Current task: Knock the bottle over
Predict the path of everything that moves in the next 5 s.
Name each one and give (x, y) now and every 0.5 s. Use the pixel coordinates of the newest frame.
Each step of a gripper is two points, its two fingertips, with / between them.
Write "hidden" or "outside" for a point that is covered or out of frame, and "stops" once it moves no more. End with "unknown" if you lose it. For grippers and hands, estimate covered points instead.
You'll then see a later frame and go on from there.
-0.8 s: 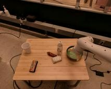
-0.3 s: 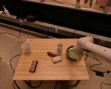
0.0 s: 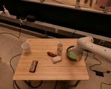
robot's right gripper: (77, 61)/(69, 52) (77, 61)/(69, 52) (77, 61)/(69, 52) (77, 61)/(69, 52) (77, 60)/(69, 52) (70, 52)/(67, 49) (69, 46)/(69, 45) (64, 42)/(64, 41) (62, 41)/(62, 41) (62, 44)/(61, 44) (61, 47)/(61, 47)

